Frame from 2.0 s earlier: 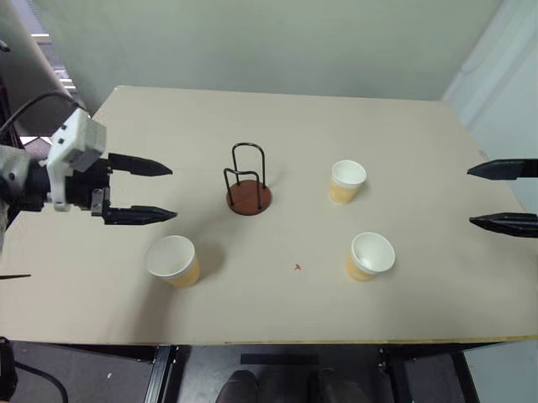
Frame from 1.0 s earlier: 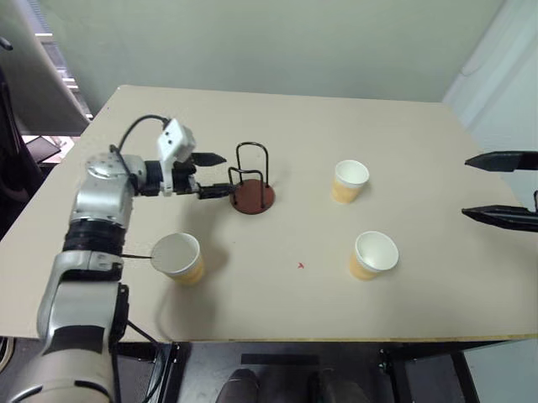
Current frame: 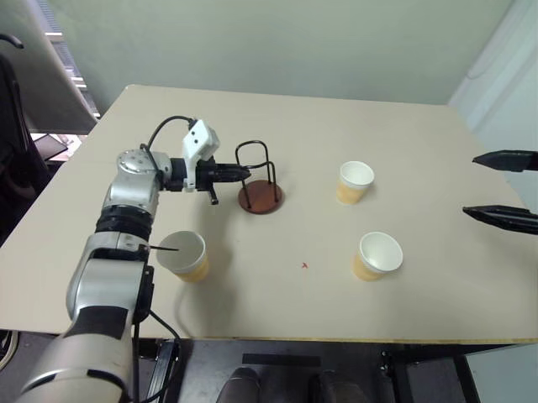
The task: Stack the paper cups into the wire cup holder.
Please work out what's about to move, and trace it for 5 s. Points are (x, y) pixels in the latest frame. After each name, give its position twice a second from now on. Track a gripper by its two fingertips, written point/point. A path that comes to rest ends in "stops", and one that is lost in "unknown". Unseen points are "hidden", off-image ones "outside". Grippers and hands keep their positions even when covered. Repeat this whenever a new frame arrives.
wire cup holder with wooden base: (259, 182) (288, 201) (315, 252) (313, 257) (312, 261) (310, 265) (308, 266) (305, 266) (301, 267) stops
paper cup with tan sleeve: (377, 256) (377, 256) (377, 256) (377, 256) (377, 256) (377, 256) (374, 256) (363, 239) (349, 218) (327, 225) (315, 240)
paper cup with tan sleeve: (354, 183) (354, 183) (354, 183) (354, 183) (354, 183) (354, 183) (350, 183) (347, 182) (343, 182) stops
paper cup with tan sleeve: (184, 257) (184, 257) (184, 257) (185, 258) (186, 258) (187, 259) (182, 262) (178, 263) (174, 264) stops
left gripper: (250, 171)/(251, 175) (275, 190)/(276, 195) (311, 243)/(311, 248) (304, 241)/(304, 261) (297, 239)/(297, 274) (276, 224)/(277, 270) (220, 208)/(225, 259) (223, 210)/(228, 263) stops
right gripper: (472, 160)/(462, 209) (467, 156)/(457, 205) (446, 169)/(440, 217) (435, 182)/(433, 231) (424, 196)/(425, 245) (404, 218)/(410, 268) (372, 240)/(382, 287) (365, 236)/(370, 269) (359, 223)/(358, 242) (343, 216)/(340, 233) (340, 195)/(341, 221)

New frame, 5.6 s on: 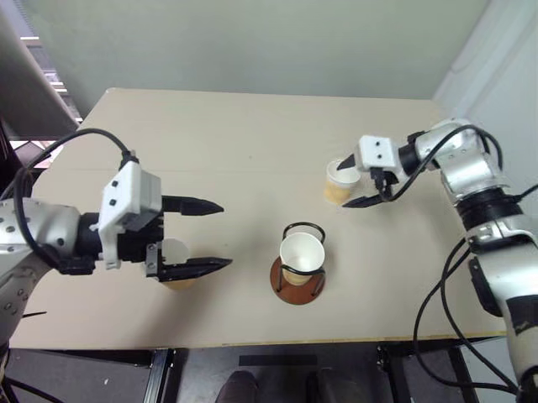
paper cup with tan sleeve: (342, 181) (342, 183) (340, 187) (328, 200) (316, 213) (308, 224) (302, 237) (295, 254) stops
paper cup with tan sleeve: (172, 264) (172, 264) (172, 265) (169, 265) (166, 265) (165, 265) (165, 265) (165, 265) (163, 266) (162, 266) (184, 241)
left gripper: (224, 210)/(233, 261) (223, 215)/(232, 266) (216, 215)/(227, 267) (196, 205)/(208, 259) (177, 195)/(188, 252) (157, 194)/(170, 251) (154, 200)/(168, 256) (157, 212)/(170, 265) (159, 256)/(168, 302) (169, 268)/(173, 287) (193, 250)/(197, 254)
right gripper: (336, 170)/(341, 206) (338, 183)/(340, 204) (339, 194)/(338, 201) (334, 205)/(332, 215) (330, 216)/(326, 230) (325, 226)/(321, 242) (316, 232)/(318, 255) (321, 214)/(349, 266) (406, 168)/(421, 223) (412, 160)/(425, 225) (424, 151)/(440, 221)

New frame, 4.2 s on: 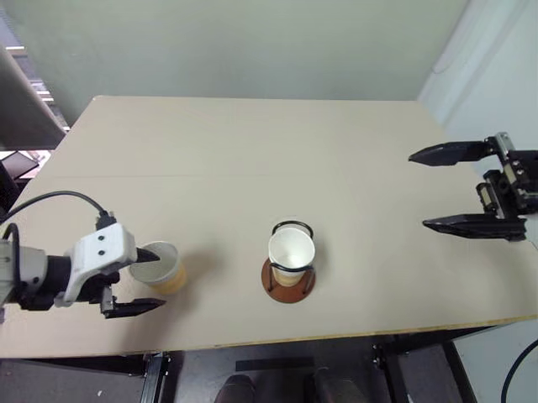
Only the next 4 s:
paper cup with tan sleeve: (160, 268) (164, 265) (197, 225) (291, 194) (296, 228) (302, 244) (303, 250) stops
left gripper: (161, 259)/(166, 302) (175, 274)/(178, 277) (204, 234)/(210, 239) (288, 206)/(295, 218) (294, 236)/(298, 249) (309, 232)/(289, 272) (282, 230)/(261, 278) (227, 230)/(221, 273) (183, 229)/(188, 269)
right gripper: (408, 160)/(422, 222) (414, 160)/(426, 226) (430, 145)/(449, 218) (424, 149)/(436, 221) (428, 153)/(434, 223) (426, 157)/(430, 227) (423, 171)/(426, 234) (419, 193)/(422, 242) (415, 210)/(419, 249)

